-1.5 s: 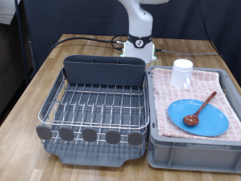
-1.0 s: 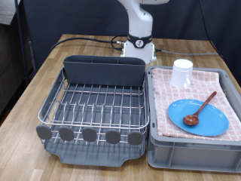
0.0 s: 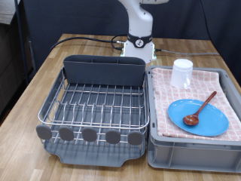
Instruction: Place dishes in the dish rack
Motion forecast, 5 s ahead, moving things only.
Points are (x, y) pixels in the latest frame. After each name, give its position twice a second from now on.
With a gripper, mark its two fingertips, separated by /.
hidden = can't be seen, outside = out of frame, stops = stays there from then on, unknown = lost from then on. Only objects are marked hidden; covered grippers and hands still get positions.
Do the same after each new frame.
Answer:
gripper: outside (192, 4)/(222, 8) (191, 33)/(221, 37) (193, 42)/(223, 47) (201, 58)/(230, 64) (202, 76)/(230, 81) (200, 88)/(227, 95) (197, 97)/(223, 105) (193, 104)/(219, 112) (193, 107)/(215, 114) (202, 109)/(207, 111)

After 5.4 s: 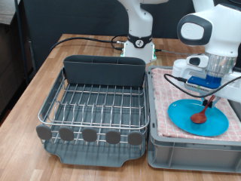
brown wooden spoon: (205, 109) (203, 88) (193, 69) (178, 62) (163, 54) (154, 47) (143, 43) (139, 45) (135, 47) (131, 49) (126, 52)
gripper: (205, 106)/(208, 107) (203, 87)/(206, 88) (195, 69)/(198, 69) (183, 64)/(185, 65) (165, 54)/(166, 55) (158, 49)/(158, 50) (145, 42)/(145, 44) (137, 38)/(137, 39) (134, 40)/(134, 41) (134, 50)/(134, 51) (128, 53)/(128, 54)

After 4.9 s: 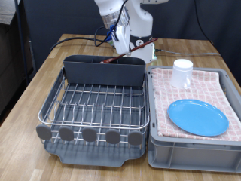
brown wooden spoon: (127, 52) (121, 52) (115, 59) (114, 65) stops
gripper: (129, 53)/(129, 54) (121, 52)/(121, 53) (116, 53)/(116, 55) (108, 50)/(108, 58) (118, 42)/(120, 51) (135, 31)/(142, 39) (151, 28)/(165, 35) (151, 36)/(171, 42) (163, 44)/(185, 50) (174, 57)/(199, 60) (167, 76)/(191, 78)

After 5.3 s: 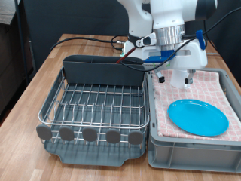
blue plate: (198, 118) (198, 118) (198, 118) (198, 118) (201, 119) (204, 119) (204, 118) (205, 117) (189, 103) (161, 81) (138, 72)
gripper: (164, 82)/(187, 84) (164, 90)/(187, 90) (166, 97)/(189, 98) (168, 104)/(191, 105) (170, 106)/(193, 107) (177, 107)/(189, 107) (182, 107)/(184, 107) (180, 104)/(181, 104) (168, 82)/(168, 83) (144, 58)/(145, 58) (134, 51)/(134, 52)

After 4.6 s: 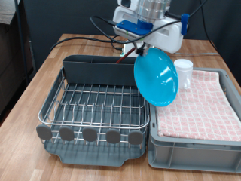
blue plate: (156, 77) (133, 70) (110, 64) (87, 57) (78, 55) (74, 59) (68, 67) (68, 75) (69, 84) (71, 89) (72, 92)
gripper: (139, 54)/(139, 54) (129, 50)/(130, 50) (93, 38)/(93, 38) (74, 33)/(74, 33) (67, 28)/(68, 29) (64, 34)/(64, 34) (59, 41)/(60, 42) (59, 52)/(60, 52) (60, 61)/(61, 62) (62, 67)/(62, 67) (63, 69)/(64, 69)

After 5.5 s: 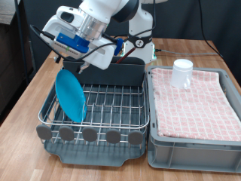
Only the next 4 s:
gripper: (60, 64)/(73, 70) (65, 48)/(94, 55) (84, 32)/(114, 35) (108, 27)/(138, 28) (131, 36)/(160, 35) (162, 41)/(189, 39) (178, 39)/(204, 38) (177, 44)/(202, 43) (177, 61)/(201, 59)

